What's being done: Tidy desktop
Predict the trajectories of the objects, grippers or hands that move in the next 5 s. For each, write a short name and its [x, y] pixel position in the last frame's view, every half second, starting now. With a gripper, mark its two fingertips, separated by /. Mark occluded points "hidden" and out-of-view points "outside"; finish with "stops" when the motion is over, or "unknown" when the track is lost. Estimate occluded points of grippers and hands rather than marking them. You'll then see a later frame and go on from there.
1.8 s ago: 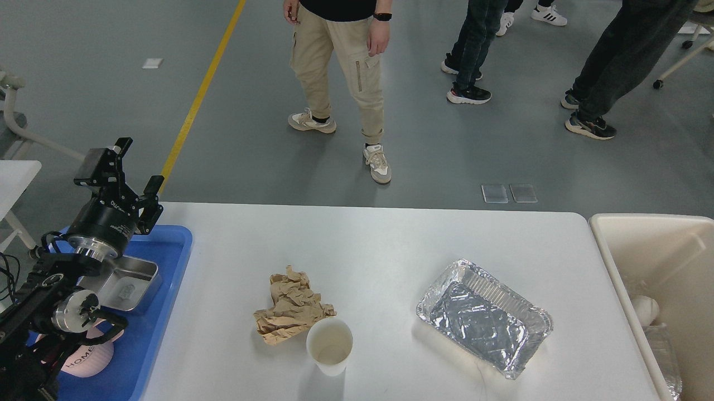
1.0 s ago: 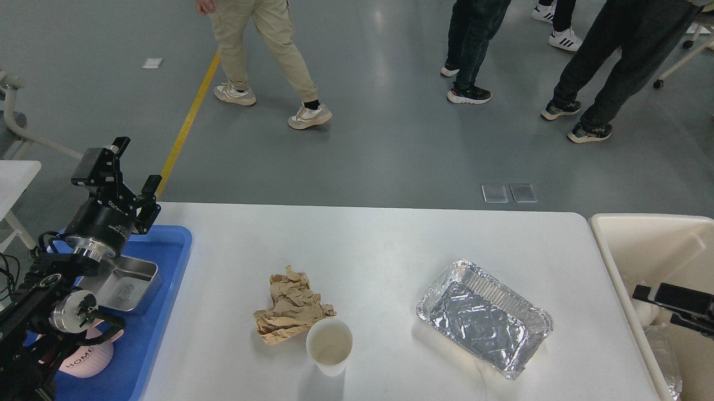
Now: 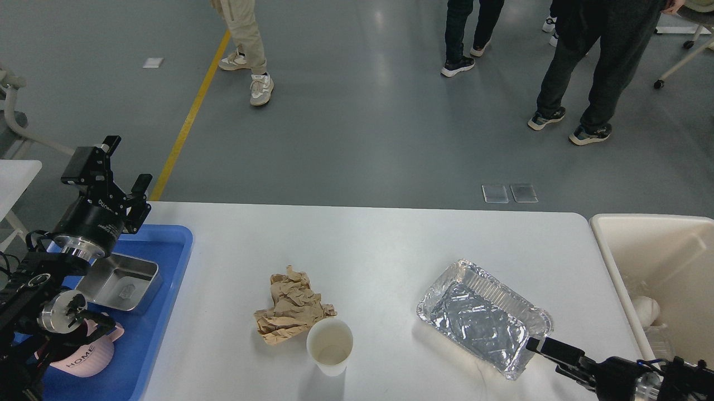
aluminum foil tray: [484, 319] [484, 319] [481, 317] [471, 313] [467, 329] [492, 317] [521, 267] [515, 272] [522, 281] [526, 279] [499, 275]
robot's right gripper: [525, 339]/[552, 360] [506, 329]/[532, 348] [497, 328]/[514, 340] [496, 336]/[503, 341] [501, 341]/[501, 341] [530, 321]/[530, 321] [559, 260]/[559, 260] [551, 263]/[551, 263] [562, 264]/[562, 264] [570, 267]/[570, 267] [534, 253]/[534, 253]

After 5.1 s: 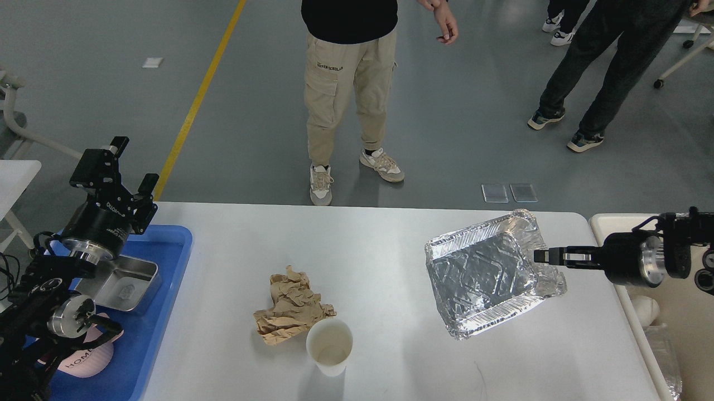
aluminum foil tray: [494, 274] [485, 262] [479, 248] [471, 231] [463, 219] [454, 217] [448, 217] [440, 213] [437, 207] stops
robot's left gripper: [127, 137]/[153, 172] [127, 139]/[154, 173] [130, 139]/[156, 174] [138, 146]/[157, 182] [139, 150]/[155, 186] [149, 188]/[139, 222] [61, 190]/[27, 215] [95, 179]/[67, 204] [198, 256]/[167, 250] [287, 288]/[260, 265] [319, 322]/[300, 295]
robot's right gripper: [528, 255]/[528, 255] [526, 254]/[526, 254] [521, 250]/[521, 250] [516, 235]/[516, 235] [504, 229]/[504, 229] [495, 227]/[495, 227] [494, 224]/[494, 224] [482, 218]/[482, 218] [483, 215]/[483, 215] stops

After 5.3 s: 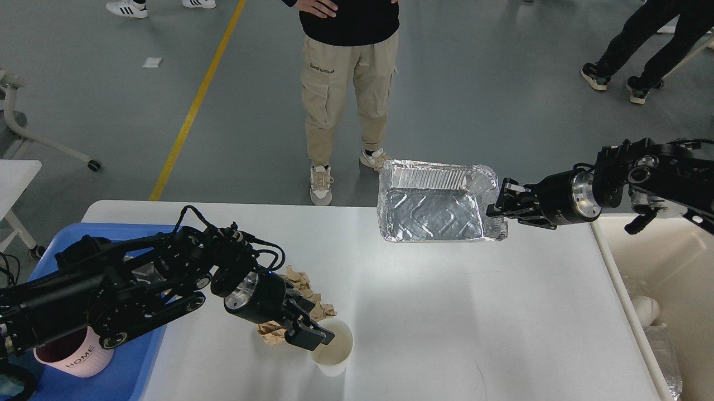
white paper cup: [330, 345] [333, 351] [326, 364] [346, 293] [351, 180] [402, 153] [431, 167] [450, 184] [467, 188] [468, 190] [469, 197]
robot's left gripper: [332, 332]/[314, 305] [330, 337]/[325, 329] [325, 342]/[324, 341] [334, 264]/[333, 263] [330, 149]/[329, 148] [378, 111]/[376, 110] [421, 145]/[418, 143] [447, 160]/[419, 141] [457, 107]/[417, 105] [311, 117]/[276, 125] [206, 185]/[175, 198]

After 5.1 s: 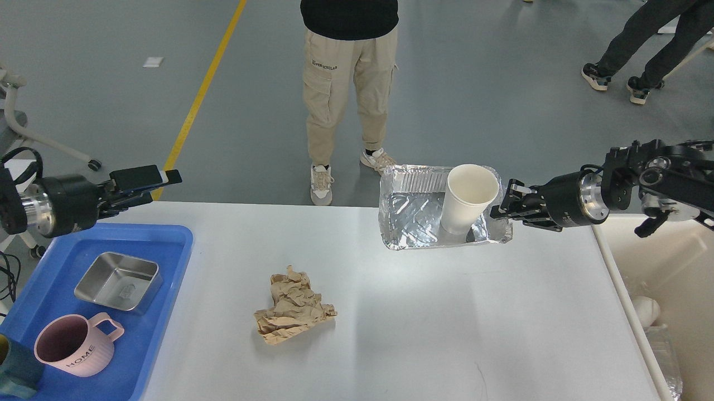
aluminum foil tray: [444, 207] [444, 207] [444, 206] [445, 204] [450, 202] [455, 199] [456, 198] [457, 205] [464, 216] stops
white paper cup: [470, 198] [470, 198] [470, 197] [471, 196] [475, 193] [480, 191] [482, 191] [482, 197] [487, 208] [489, 210] [483, 211]
crumpled brown paper: [292, 307] [292, 307] [292, 307] [293, 309] [294, 315] [295, 321] [298, 332] [289, 329] [253, 276] [238, 201] [301, 134]
robot's left gripper: [181, 174]/[153, 192] [84, 163]/[67, 196] [122, 202]/[96, 228] [208, 239]/[173, 246] [286, 273]/[256, 260] [319, 306]/[292, 287] [316, 316]/[316, 316] [304, 308]/[303, 308] [266, 255]/[265, 254] [240, 165]/[238, 165] [314, 90]/[312, 90]
robot's right gripper: [489, 211]/[489, 211] [488, 210]/[488, 210] [489, 209]/[489, 209] [488, 208]/[488, 208] [491, 206]/[491, 206] [500, 202]/[500, 202] [501, 202]/[501, 202] [503, 210]/[503, 210] [509, 220]/[509, 220] stops

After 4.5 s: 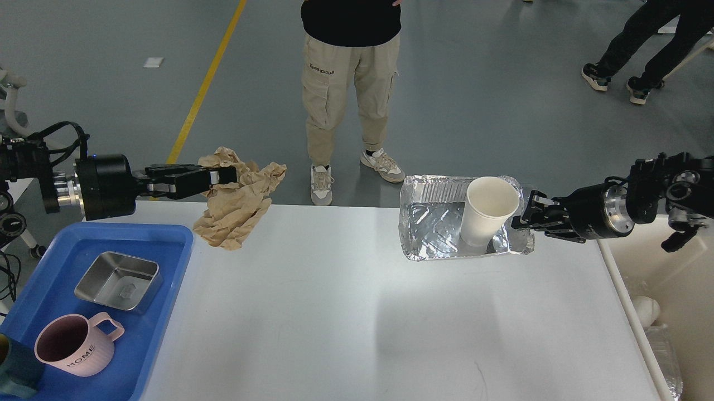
aluminum foil tray: [464, 217] [460, 219] [458, 217] [462, 214] [466, 213] [466, 216] [467, 220] [472, 223] [484, 229] [525, 231] [595, 234]
white paper cup: [489, 211] [483, 211] [481, 209] [488, 207] [497, 208] [501, 211] [502, 214] [507, 219] [518, 225] [559, 231] [632, 236]
crumpled brown paper: [238, 198] [304, 134] [397, 150] [427, 170] [439, 187] [443, 200] [443, 206] [447, 210] [459, 216] [502, 215] [578, 208]
robot's left gripper: [240, 163]/[239, 162] [317, 89]/[316, 89] [413, 117]/[410, 115] [441, 152]/[437, 150] [458, 150]/[421, 140] [464, 86]/[428, 96] [310, 4]/[300, 42] [120, 21]/[156, 63] [48, 109]/[106, 136] [46, 143]/[105, 166] [52, 150]/[109, 173]
robot's right gripper: [509, 221]/[509, 221] [505, 221]/[505, 221] [503, 219]/[503, 219] [507, 217]/[507, 217] [512, 215]/[512, 215] [513, 216]/[513, 216] [514, 219]/[514, 219] [519, 224]/[519, 224] [529, 232]/[529, 232] [570, 245]/[570, 245] [657, 255]/[657, 255]

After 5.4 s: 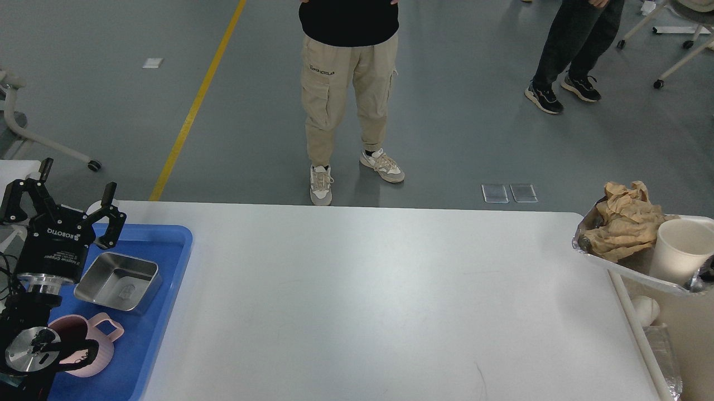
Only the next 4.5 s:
aluminum foil tray: [641, 247] [675, 251] [696, 258] [709, 264] [679, 315] [681, 322] stops
white paper cup: [682, 252] [712, 257] [713, 266] hidden [634, 258] stops
crumpled brown paper: [625, 223] [663, 222] [687, 233] [701, 241] [648, 285] stops
robot's left gripper: [55, 158]/[112, 181] [57, 171]/[114, 193] [56, 179]/[112, 201] [58, 181]/[114, 203] [55, 180]/[112, 202] [47, 176]/[105, 200] [28, 166]/[87, 191] [22, 163]/[81, 189] [21, 163]/[79, 189] [27, 169]/[84, 194]
robot's right gripper: [702, 274]/[702, 274] outside outside outside outside outside [641, 219]/[640, 262] [559, 156]/[542, 197] [552, 126]/[510, 158] [525, 153]/[478, 170]

